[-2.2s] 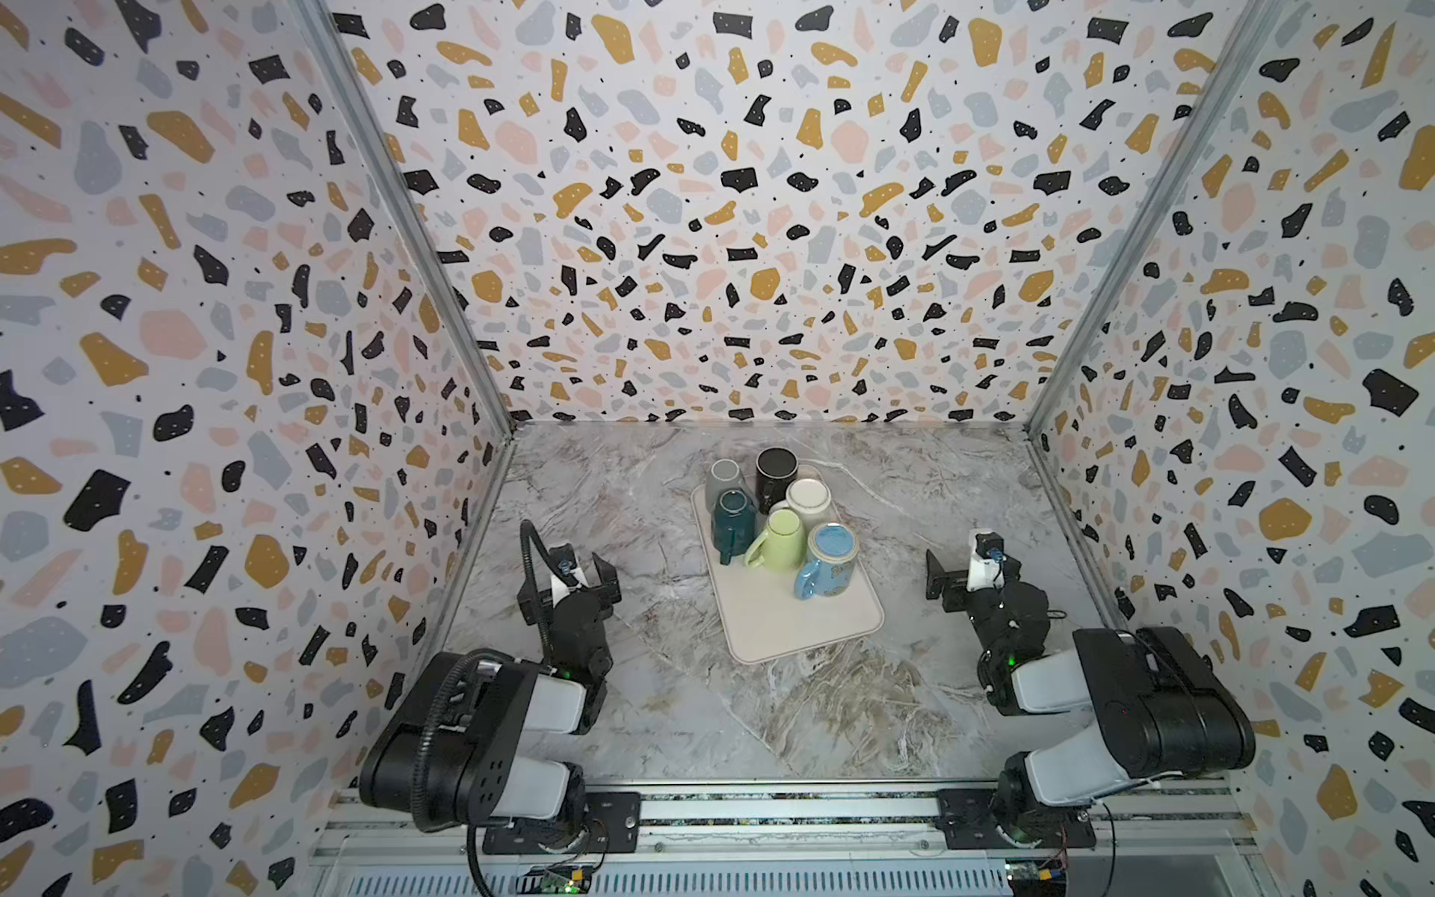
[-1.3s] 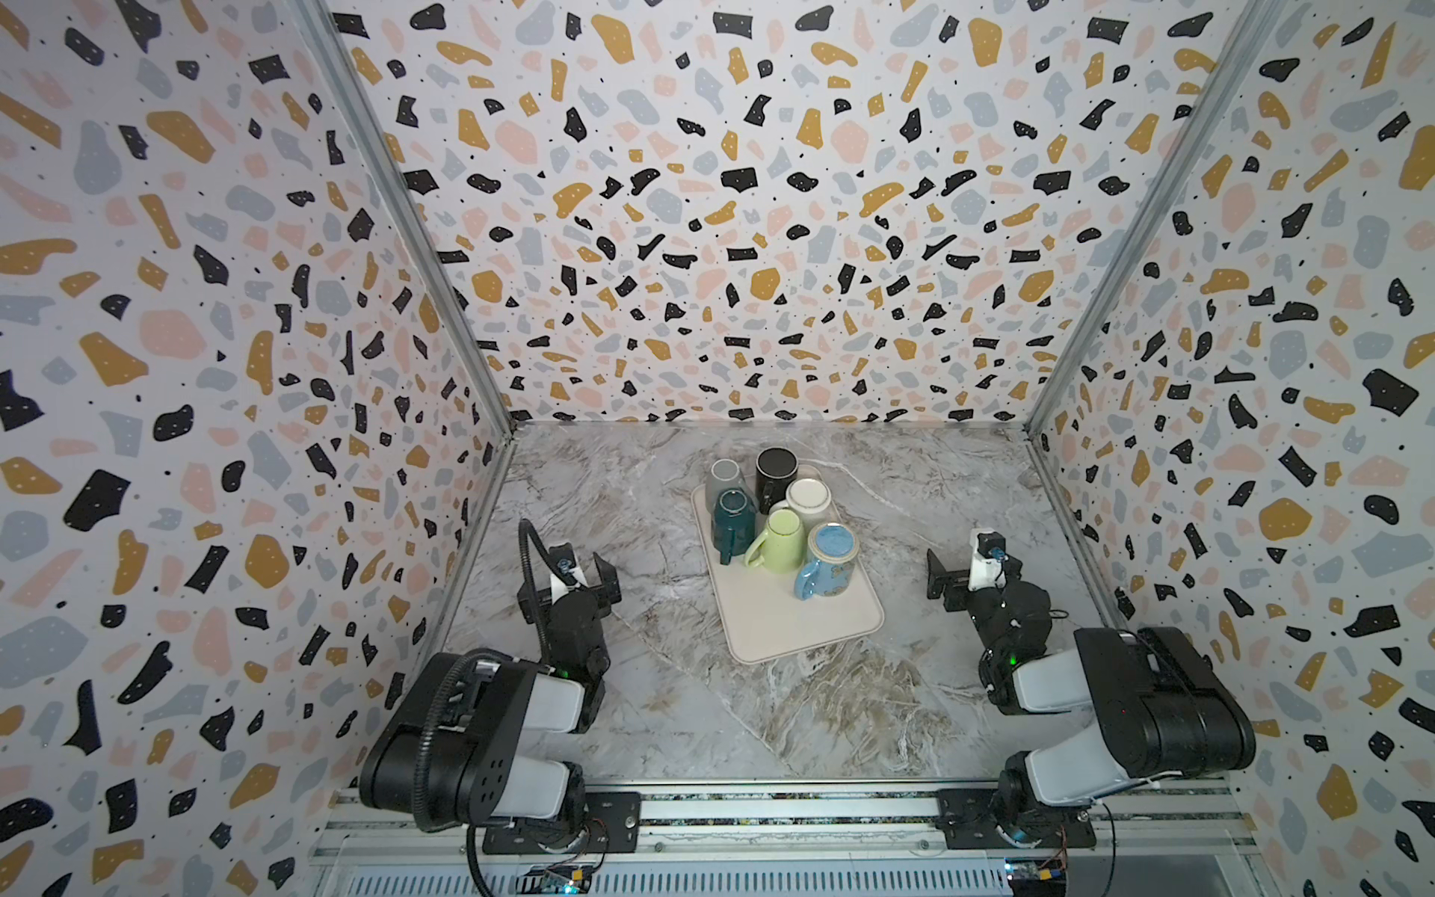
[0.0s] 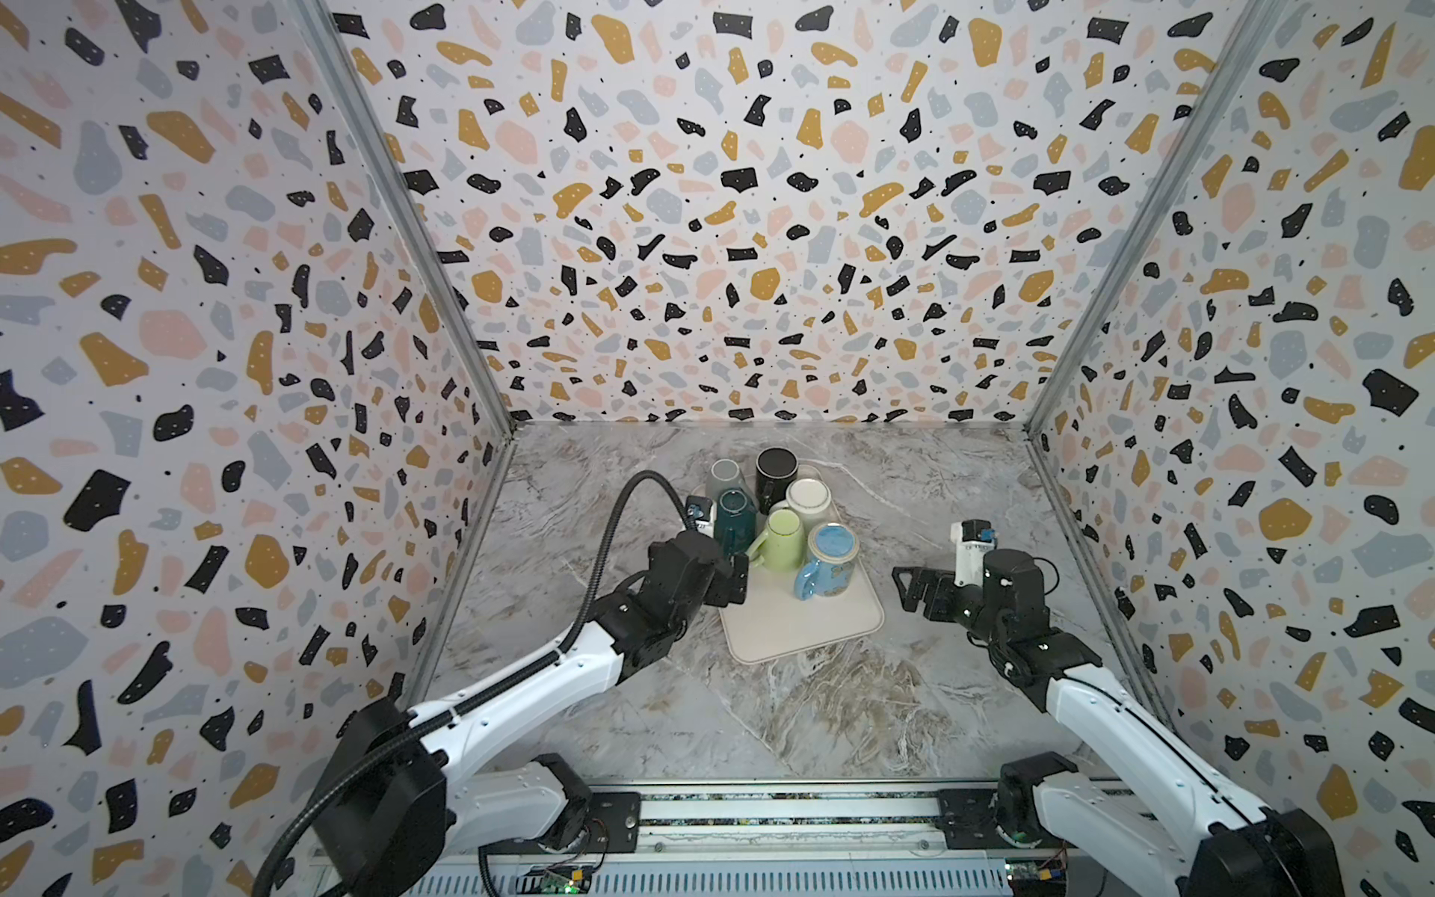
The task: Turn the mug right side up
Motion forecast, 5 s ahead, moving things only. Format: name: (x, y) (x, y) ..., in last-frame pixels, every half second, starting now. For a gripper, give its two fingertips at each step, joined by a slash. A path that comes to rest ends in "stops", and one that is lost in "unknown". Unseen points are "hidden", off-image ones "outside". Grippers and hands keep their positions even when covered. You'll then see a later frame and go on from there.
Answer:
light blue mug with yellow interior: (827, 561) (827, 561) (827, 561) (827, 561) (827, 561) (827, 561) (828, 560) (830, 558) (834, 547) (839, 536) (843, 525)
robot's left gripper: (685, 546)/(743, 556) (765, 552)/(813, 573) (787, 567)/(827, 589) (803, 570)/(838, 589) (811, 574)/(835, 587) (816, 572)/(830, 580) (817, 571)/(825, 575) (816, 571)/(825, 575) (817, 570)/(826, 574) (822, 558)/(831, 563) (829, 546)/(838, 550)
robot's right gripper: (894, 572)/(941, 578) (886, 601)/(928, 603) (889, 607)/(932, 610) (893, 609)/(936, 613) (894, 616)/(937, 622) (895, 618)/(938, 625) (895, 620)/(938, 627) (892, 622)/(933, 629) (888, 629)/(927, 638) (884, 631)/(920, 639) (877, 621)/(905, 626)

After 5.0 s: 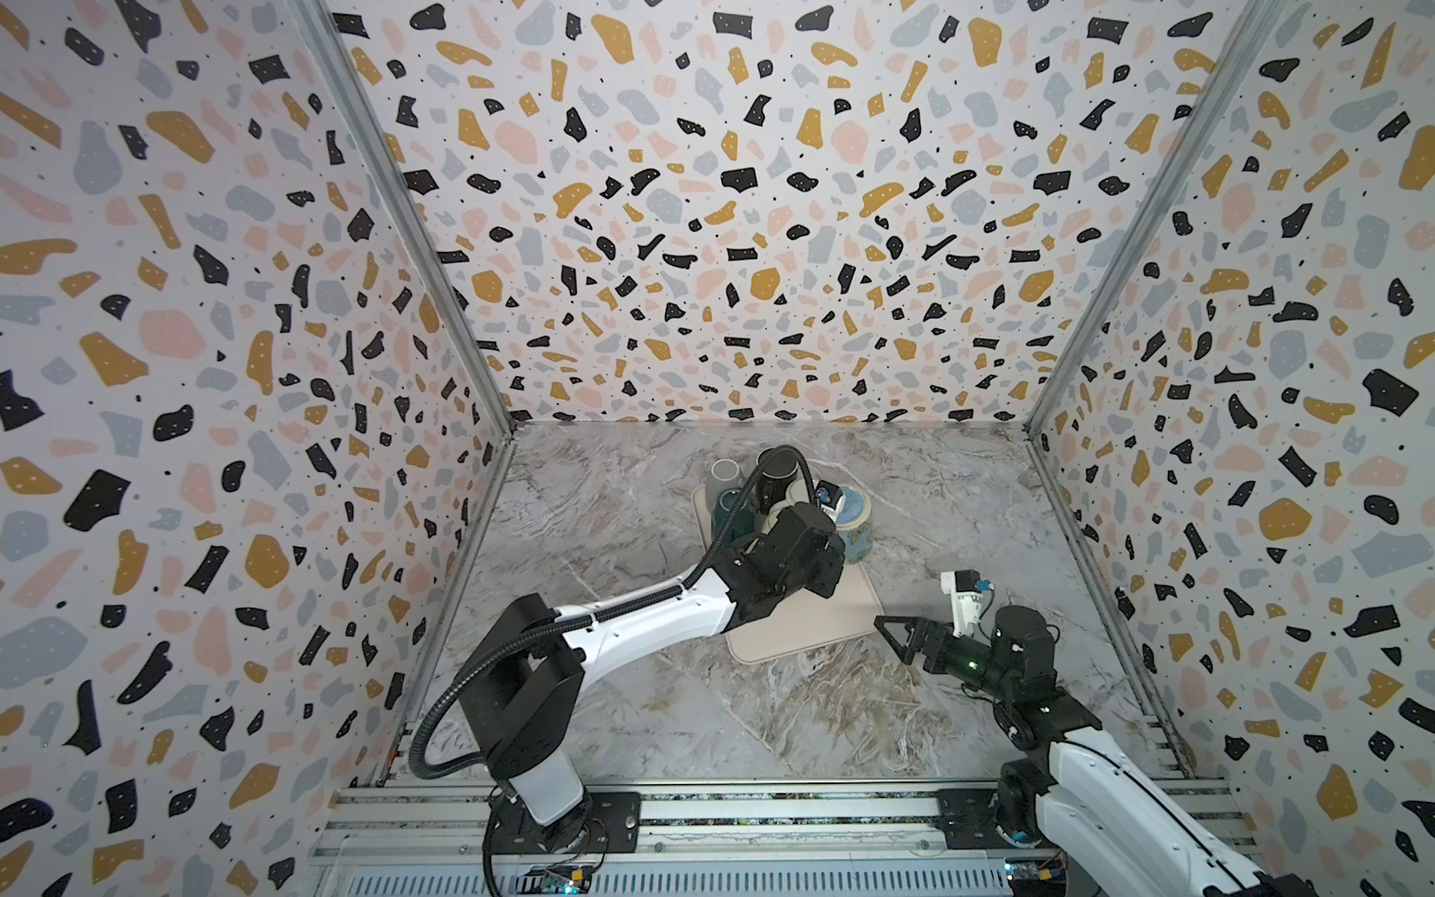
light blue mug with yellow interior: (843, 525) (848, 511) (852, 498) (854, 495) (856, 492) (858, 488) (861, 485) (862, 487) (863, 488) (844, 498) (847, 499)
robot's left gripper: (829, 546)/(838, 550) (835, 539)/(845, 542) (842, 521)/(851, 522) (842, 527)/(850, 528) (848, 525)/(855, 525) (847, 518)/(854, 519) (853, 517)/(859, 517) (854, 522)/(860, 523) (850, 528)/(857, 528) (842, 540)/(881, 548) (829, 541)/(873, 549)
robot's right gripper: (877, 621)/(905, 626) (877, 604)/(900, 604) (870, 582)/(885, 579) (864, 555)/(871, 550) (863, 546)/(868, 540) (859, 534)/(863, 529) stops

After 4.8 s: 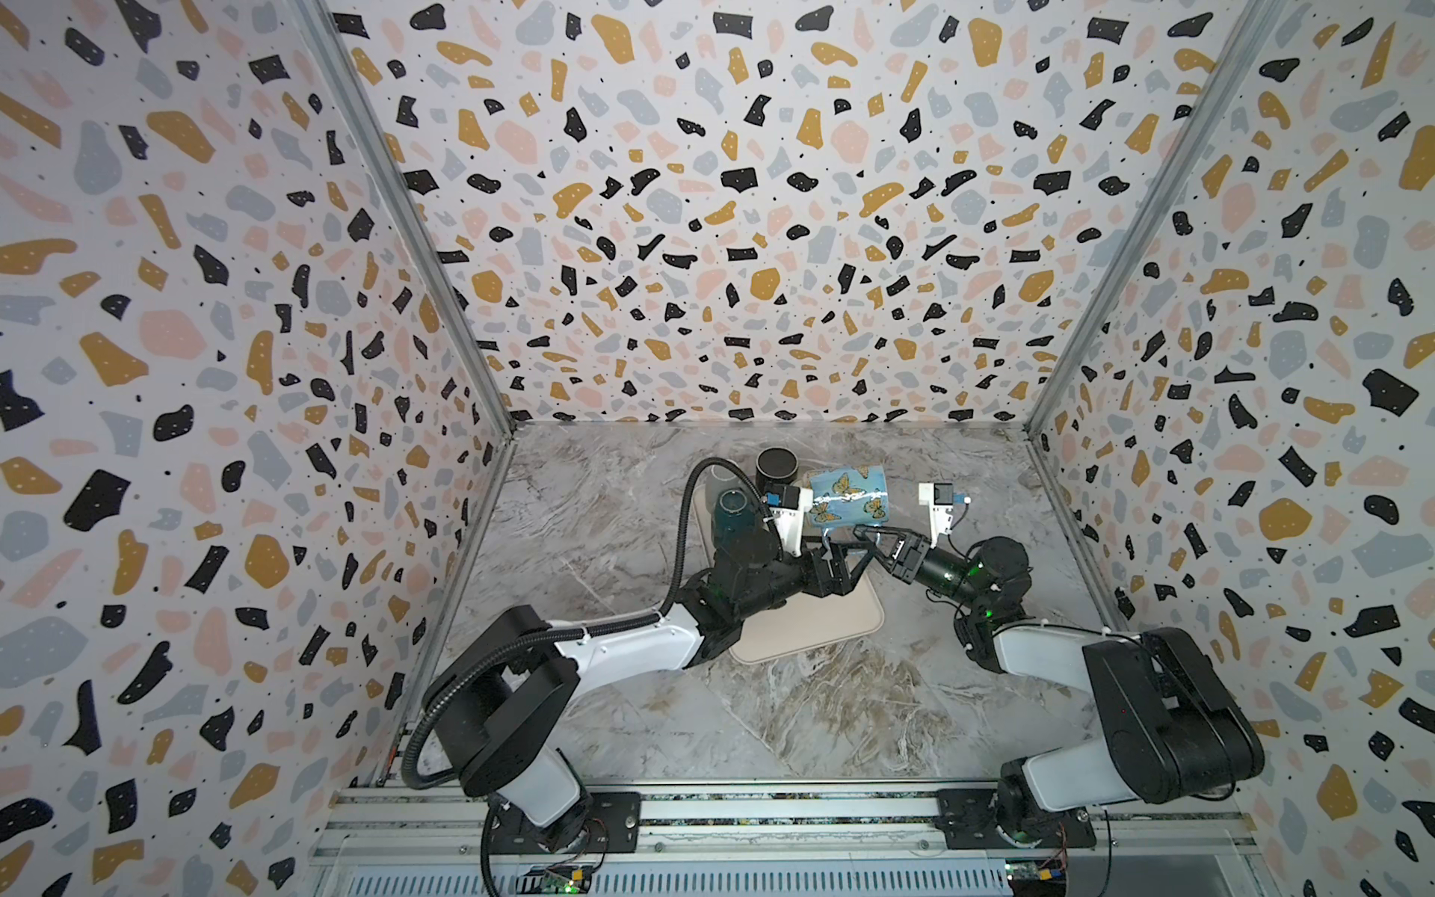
light blue mug with yellow interior: (843, 498) (852, 500) (885, 496) (903, 500) (919, 507) (928, 509) (939, 509) (951, 502) (958, 504) (950, 510) (947, 513)
robot's left gripper: (835, 542)/(876, 550) (826, 535)/(871, 542) (772, 494)/(827, 492) (757, 469)/(812, 465) (759, 468)/(811, 463) (761, 469)/(812, 462) (751, 480)/(803, 473) (731, 511)/(786, 507) (728, 519)/(784, 518) stops
robot's right gripper: (857, 527)/(859, 526) (864, 528)/(867, 529) (889, 523)/(895, 525) (903, 520)/(912, 521) (914, 531)/(923, 533) (923, 528)/(933, 530) (931, 529)/(941, 532) (945, 521)/(957, 525) (949, 518)/(961, 520) (941, 523)/(965, 527) (925, 493)/(979, 502)

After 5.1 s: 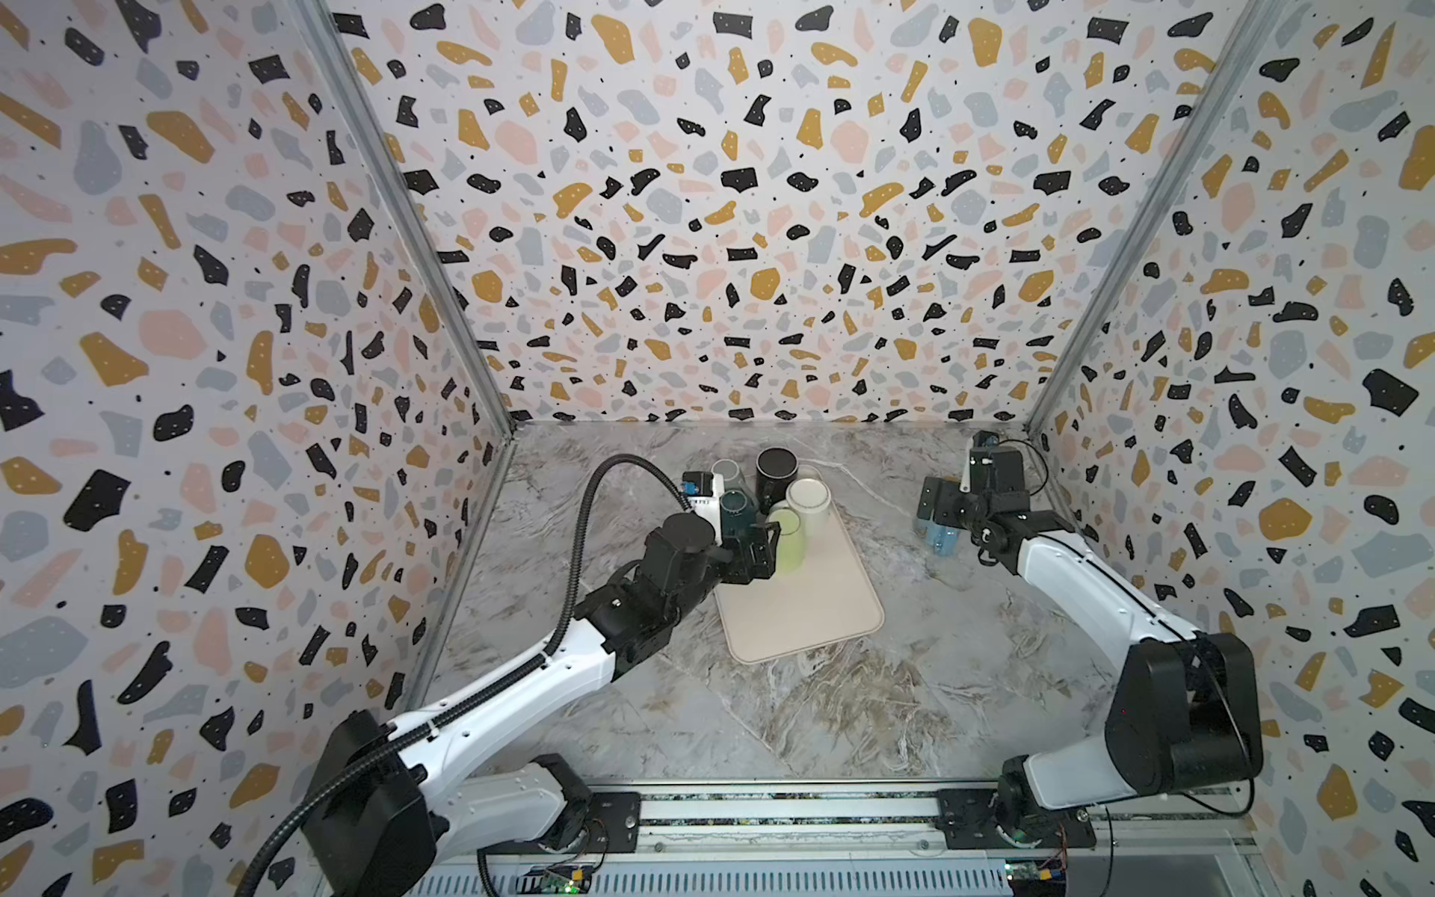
robot's left gripper: (720, 525)/(777, 526) (714, 552)/(770, 555) (700, 571)/(756, 575) (716, 567)/(772, 573) (752, 544)/(805, 553) (760, 537)/(812, 548) (774, 550)/(824, 559) (765, 554)/(809, 562) (766, 550)/(789, 555) (771, 545)/(785, 549) (780, 550)/(792, 555)
robot's right gripper: (924, 492)/(979, 502) (922, 517)/(974, 529) (931, 533)/(978, 549) (935, 554)/(983, 570) (919, 582)/(962, 595) stops

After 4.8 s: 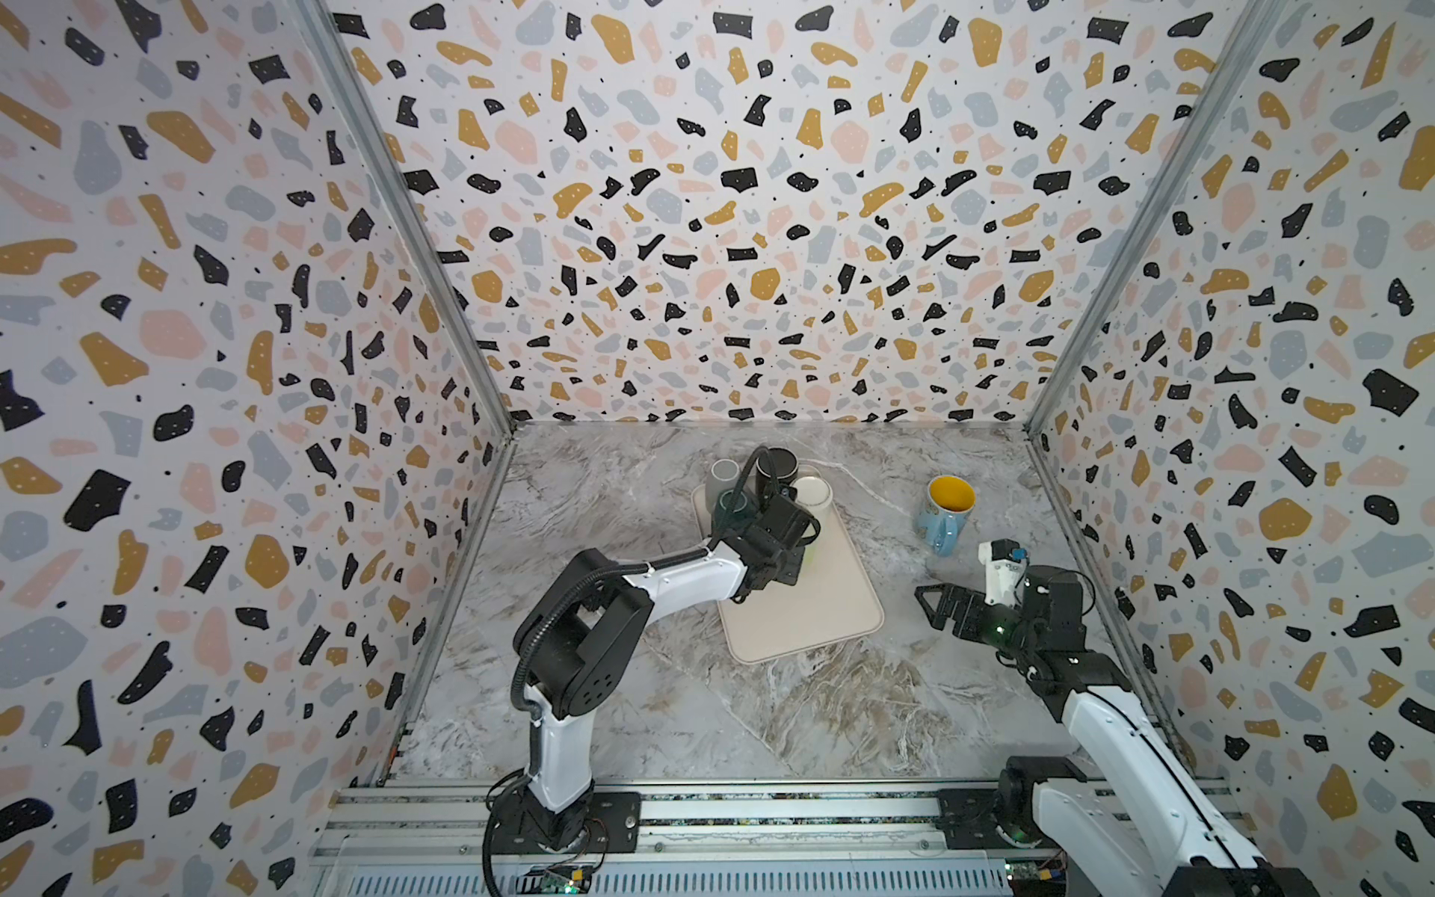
light green mug: (785, 538) (787, 538) hidden hidden hidden hidden hidden (816, 556) (819, 563) stops

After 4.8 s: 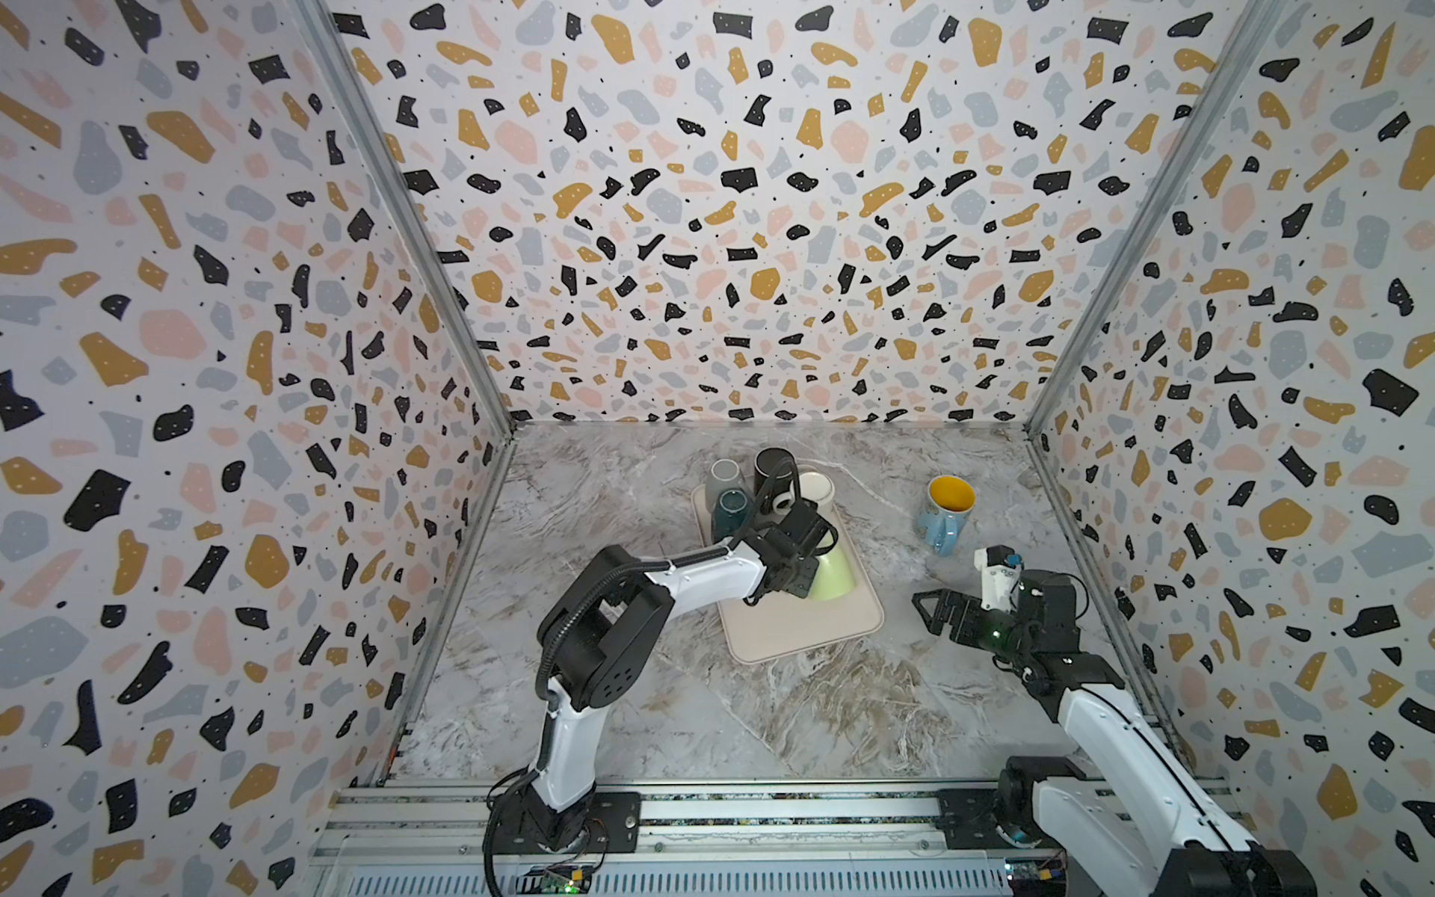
light green mug: (823, 570) (825, 571) (827, 572) (831, 564) (835, 556) (840, 548) (849, 542) (857, 539) stops
robot's left gripper: (792, 568)/(795, 569) (793, 569)/(795, 570) (797, 570)/(800, 571) (802, 564)/(805, 565) (809, 558)/(812, 559) (814, 561)/(817, 562) (827, 560)/(830, 560) (835, 560)/(837, 560) stops
robot's right gripper: (914, 598)/(956, 610) (914, 597)/(956, 609) (912, 600)/(953, 611) (911, 599)/(950, 610) (905, 601)/(941, 612) (902, 602)/(934, 612) (901, 599)/(931, 606) (880, 600)/(911, 601) (876, 593)/(903, 591) stops

